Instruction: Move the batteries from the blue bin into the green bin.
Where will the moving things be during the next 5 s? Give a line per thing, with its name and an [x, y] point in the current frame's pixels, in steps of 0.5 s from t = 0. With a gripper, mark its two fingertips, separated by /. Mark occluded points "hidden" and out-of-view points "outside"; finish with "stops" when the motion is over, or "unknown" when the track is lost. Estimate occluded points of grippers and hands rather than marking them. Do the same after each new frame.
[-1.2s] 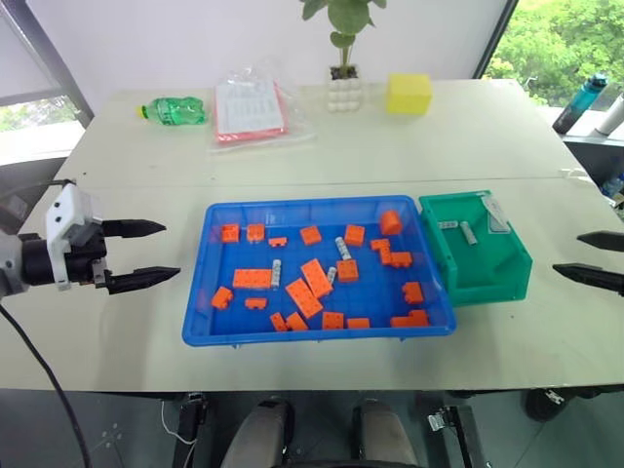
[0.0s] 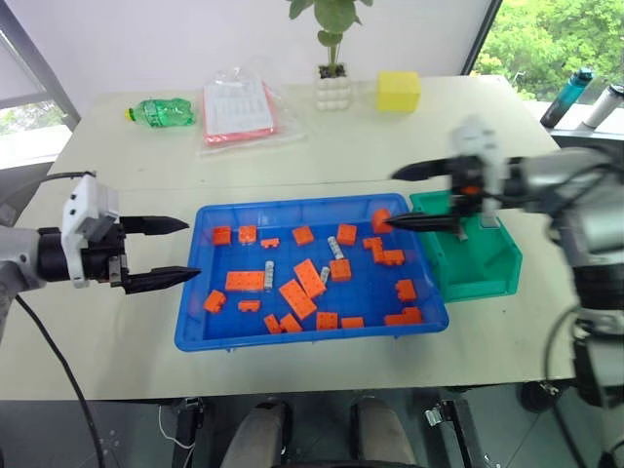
grey battery: [269, 275] [269, 275] [266, 276] [270, 268] [377, 217] hidden hidden hidden hidden hidden hidden
grey battery: [323, 279] [324, 278] [321, 279] [321, 278] [323, 278] [323, 279] [320, 279] [319, 279] [319, 276] [314, 273] [309, 273]
long orange brick: [309, 279] [309, 278] [305, 279] [305, 279] [307, 279] [306, 279] [304, 279] [303, 280] [301, 278] [271, 266] [245, 253]
left gripper: [190, 225]/[202, 271] [201, 236]/[210, 283] [206, 240]/[215, 288] [211, 239]/[218, 291] [224, 236]/[231, 287] [236, 232]/[242, 283] [237, 233]/[244, 283] [232, 237]/[241, 288] [227, 238]/[238, 289] [231, 233]/[241, 285] [237, 228]/[247, 280]
right gripper: [390, 176]/[384, 221] [312, 215]/[306, 259] [278, 245]/[270, 287] [271, 253]/[262, 285] [376, 206]/[361, 229] [445, 172]/[422, 196] [376, 203]/[370, 239] [297, 251]/[316, 293] [288, 261]/[308, 299] [261, 245]/[274, 287] [247, 232]/[258, 278]

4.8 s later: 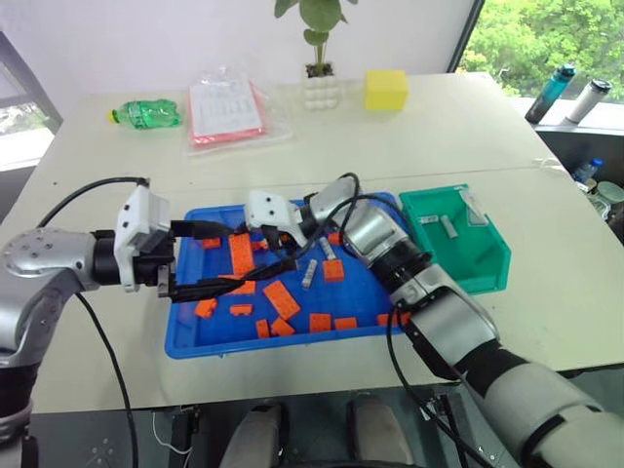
grey battery: [309, 273] [309, 273] [310, 273] [313, 257] [319, 217] [465, 206] [466, 268] [467, 268] hidden hidden [464, 266]
grey battery: [327, 249] hidden hidden hidden [332, 246] [337, 245] [338, 246] [339, 246] [334, 243] [351, 231] [457, 221]
long orange brick: [242, 254] [249, 251] [256, 248] [260, 246] [263, 245] stops
square orange brick: [333, 270] [335, 268] [337, 267] [340, 265] [343, 264] [348, 263] [350, 264] [351, 264] [351, 263] [361, 258] [362, 258]
left gripper: [236, 230]/[246, 282] [240, 226]/[249, 278] [243, 222]/[251, 274] [244, 220]/[252, 271] [245, 218]/[253, 269] [241, 215]/[250, 264] [246, 204]/[255, 253] [246, 210]/[254, 258] [242, 206]/[252, 256] [242, 206]/[253, 256] [238, 204]/[249, 253]
right gripper: [235, 231]/[245, 277] [264, 234]/[277, 279] [293, 238]/[310, 281] [307, 232]/[320, 267] [322, 208]/[322, 224] [470, 203]/[461, 214] [385, 189]/[369, 221] [355, 241]/[334, 262] [338, 235]/[321, 254] [355, 228]/[350, 237] [472, 221]/[464, 233]

